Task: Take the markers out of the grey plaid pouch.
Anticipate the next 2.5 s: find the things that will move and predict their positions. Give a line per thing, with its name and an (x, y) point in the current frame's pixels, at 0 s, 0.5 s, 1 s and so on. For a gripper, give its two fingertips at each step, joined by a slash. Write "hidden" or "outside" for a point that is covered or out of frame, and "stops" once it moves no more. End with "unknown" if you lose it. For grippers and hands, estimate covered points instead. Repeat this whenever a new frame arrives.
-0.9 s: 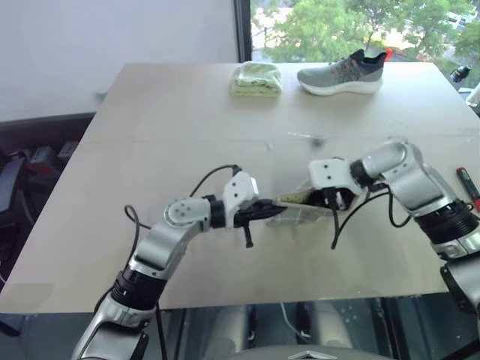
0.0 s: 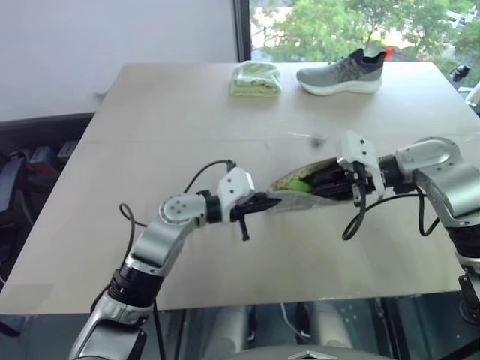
grey plaid pouch: (311, 187) (303, 174) (298, 160) (278, 161) (256, 165) (237, 166)
green highlighter marker: (300, 189) (296, 160) (301, 123) (326, 139) (359, 167) (374, 179)
left gripper: (282, 200)/(280, 199) (280, 200)/(277, 197) (271, 191)/(265, 186) (252, 191)/(246, 187) (230, 192)/(224, 188) (215, 195)/(209, 191)
right gripper: (301, 181)/(305, 190) (297, 151)/(295, 160) (307, 110)/(310, 119) (331, 129)/(334, 134) (361, 161)/(366, 160) (371, 174)/(386, 165)

